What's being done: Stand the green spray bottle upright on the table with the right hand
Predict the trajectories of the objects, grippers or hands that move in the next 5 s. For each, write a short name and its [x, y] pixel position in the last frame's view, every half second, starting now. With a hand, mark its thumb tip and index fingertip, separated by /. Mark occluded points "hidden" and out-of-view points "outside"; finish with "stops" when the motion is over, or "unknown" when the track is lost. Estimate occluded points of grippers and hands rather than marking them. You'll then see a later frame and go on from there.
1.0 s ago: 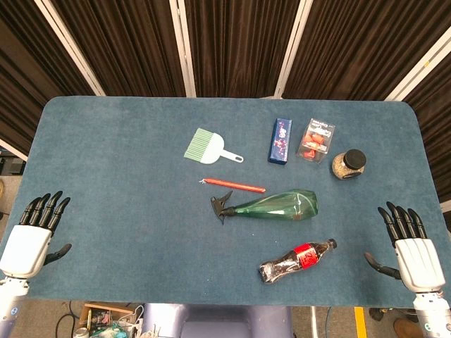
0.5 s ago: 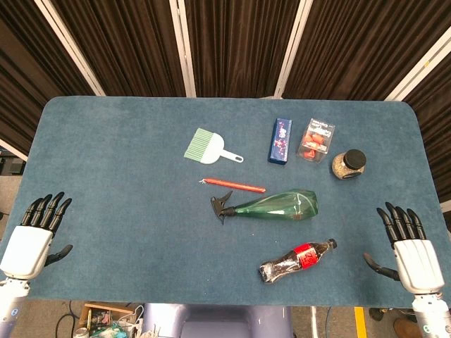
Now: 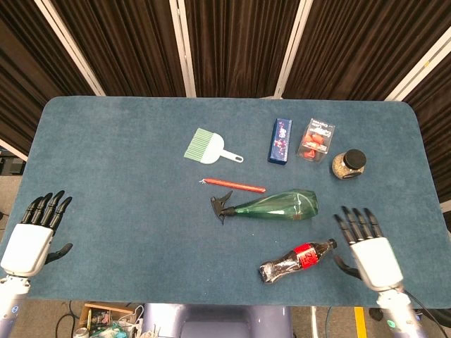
green spray bottle: [272, 206] [272, 206] [272, 206] [272, 206] [273, 206] [275, 201] [258, 199] [240, 200] [251, 195] [264, 191] [265, 196]
left robot hand: [72, 244]/[71, 197] [66, 242]/[62, 194] [60, 235]/[53, 187] [55, 230]/[45, 182] [52, 227]/[41, 178] [52, 227]/[40, 178] [49, 232]/[37, 183] [50, 235]/[38, 186] [53, 236]/[43, 187] stops
right robot hand: [335, 257]/[335, 215] [294, 246]/[285, 211] [266, 234]/[255, 207] [252, 221]/[242, 204] [252, 218]/[243, 201] [252, 216]/[245, 198] [242, 218]/[232, 195] [233, 213]/[229, 188] [246, 202]/[245, 179] [260, 197]/[261, 175] [262, 201]/[263, 180]

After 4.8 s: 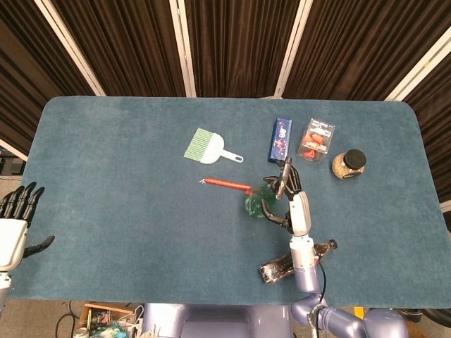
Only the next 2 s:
right robot hand: [263, 200]/[264, 179] [261, 203]/[262, 182] [256, 206]/[262, 176] [255, 207]/[268, 166] [271, 212]/[286, 167]

